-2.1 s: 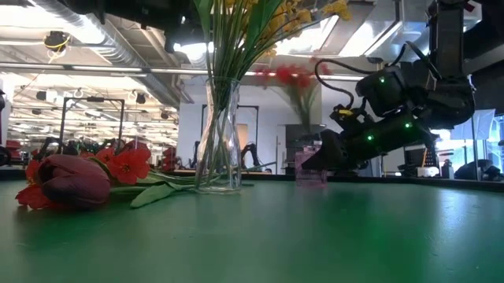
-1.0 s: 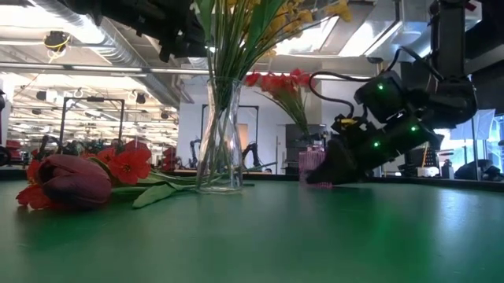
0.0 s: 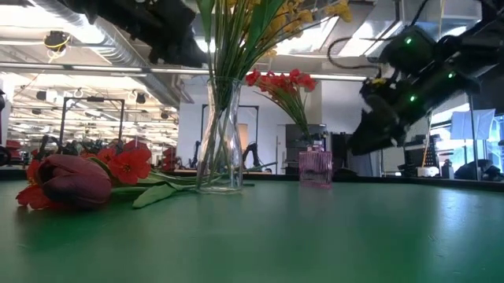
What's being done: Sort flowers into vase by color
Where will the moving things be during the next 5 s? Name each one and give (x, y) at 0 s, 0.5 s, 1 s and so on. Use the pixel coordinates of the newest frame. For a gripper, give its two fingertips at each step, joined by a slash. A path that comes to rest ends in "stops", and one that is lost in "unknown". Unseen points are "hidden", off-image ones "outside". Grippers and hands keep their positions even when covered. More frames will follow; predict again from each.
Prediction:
dark red tulip: (180, 175) (180, 175) (180, 175) (180, 175) (180, 175) (180, 175) (180, 175) (178, 148) (186, 97) (217, 11) (221, 9)
robot's left gripper: (203, 65)/(209, 61) (190, 70)/(197, 68) (189, 73)/(196, 70) (190, 73)/(197, 70) (190, 73)/(197, 70) (191, 73)/(197, 69) (191, 73)/(197, 69) (191, 73)/(198, 69) (192, 32)/(197, 24) outside outside
robot's right gripper: (346, 150)/(354, 155) (329, 50)/(327, 64) (289, 119)/(289, 114) (269, 165)/(267, 156) (268, 170)/(267, 165) (267, 176)/(267, 173) (265, 174)/(266, 172) (270, 144)/(270, 144) (279, 101)/(279, 101) (291, 45)/(291, 45) (287, 14)/(287, 14)

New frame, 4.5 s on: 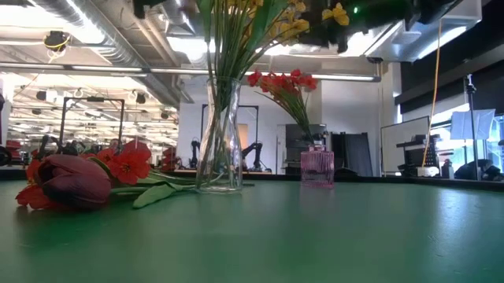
dark red tulip: (217, 11) (221, 9) (226, 7) (230, 5) (244, 4) (258, 10) (261, 20) (264, 19) (267, 16) (268, 17) (292, 14)
robot's right gripper: (291, 45)/(291, 45) (287, 14)/(287, 14) (285, 17)/(285, 18) (285, 23)/(285, 24) outside/(291, 8) (253, 3)/(256, 11) (253, 11)/(253, 13) (252, 9)/(253, 10) (252, 4)/(252, 9) (254, 12)/(254, 13) outside

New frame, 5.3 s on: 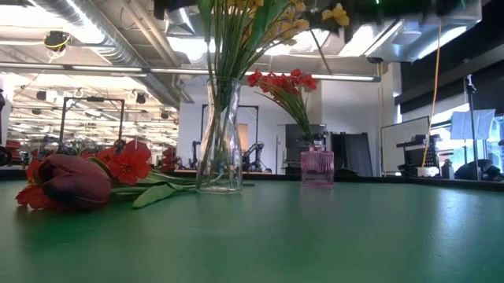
dark red tulip: (307, 22) (315, 33) (302, 53) (297, 55) (287, 77) (278, 97) (273, 106) stops
tall red flower bunch: (115, 175) (115, 175) (115, 175) (115, 175) (115, 175) (115, 175) (115, 175) (115, 175) (115, 175) (111, 164) (101, 138)
robot's left gripper: outside outside (200, 24)/(203, 11) (200, 24)/(203, 11) (200, 26)/(202, 13) (199, 32)/(202, 20) (194, 40)/(197, 31) (142, 83)/(144, 71) (150, 138)/(149, 125) (169, 183)/(174, 181) (157, 192)/(160, 197)
robot's right gripper: (302, 21)/(302, 22) (313, 64)/(313, 64) (303, 86)/(303, 86) (298, 84)/(298, 84) (297, 102)/(298, 102) (302, 83)/(307, 87) outside/(326, 4) (333, 7)/(331, 13) (333, 9)/(331, 15) (332, 10)/(330, 18) (332, 14)/(330, 22)

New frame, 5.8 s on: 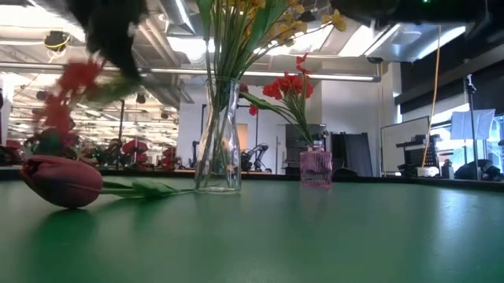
tall red flower bunch: (85, 96) (140, 60) (185, 60) (197, 57) (194, 45) (209, 15) (271, 5) (301, 13) (308, 24) (309, 19) (301, 8)
robot's left gripper: (138, 84)/(138, 84) (168, 14)/(168, 14) (212, 36)/(212, 36) (226, 38)/(226, 38) (226, 37)/(226, 37) outside/(223, 0) outside outside (191, 10)/(194, 3) (222, 14)/(225, 5) outside
robot's right gripper: (332, 4)/(333, 10) outside (267, 26)/(269, 15) (259, 47)/(260, 36) (262, 48)/(262, 48) (268, 49)/(268, 48) (289, 15)/(289, 15) (317, 31)/(317, 32) (324, 71)/(324, 71) (321, 56)/(321, 57) (296, 14)/(295, 15)

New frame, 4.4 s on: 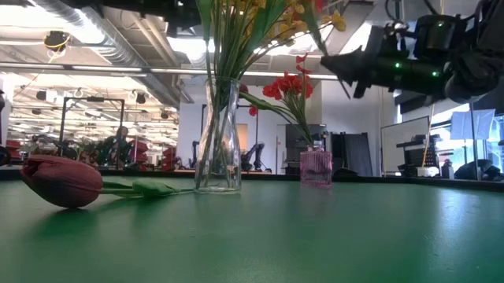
tall red flower bunch: (310, 21) (303, 8) (291, 9) (288, 9) (272, 16) (272, 16) (266, 15) (256, 14) (258, 15) (265, 16) (274, 15)
robot's left gripper: (217, 16)/(219, 7) outside outside outside outside outside outside outside outside outside outside
robot's right gripper: (321, 64)/(321, 64) (305, 18)/(305, 19) (280, 9)/(280, 11) (280, 11)/(280, 16) (272, 3)/(271, 13) (266, 11)/(266, 13) (267, 12)/(267, 12) (269, 8)/(269, 8) outside/(269, 5) outside/(268, 6) outside/(269, 1)

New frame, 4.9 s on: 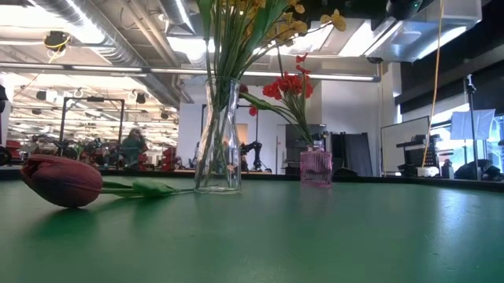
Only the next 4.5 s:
tall red flower bunch: (272, 16) (279, 14) (313, 11) (331, 20) (326, 39) (323, 51) (325, 62) stops
robot's left gripper: outside outside outside outside (202, 27)/(205, 17) (201, 31)/(204, 21) (201, 36)/(204, 26) (201, 36)/(204, 26) (200, 38)/(203, 28) (159, 64)/(161, 53)
robot's right gripper: outside outside outside/(308, 0) (332, 41)/(332, 41) (322, 65)/(322, 65) (316, 84)/(316, 84) (313, 93)/(315, 96) (317, 113)/(323, 120) (345, 101)/(350, 108) (384, 50)/(381, 65)

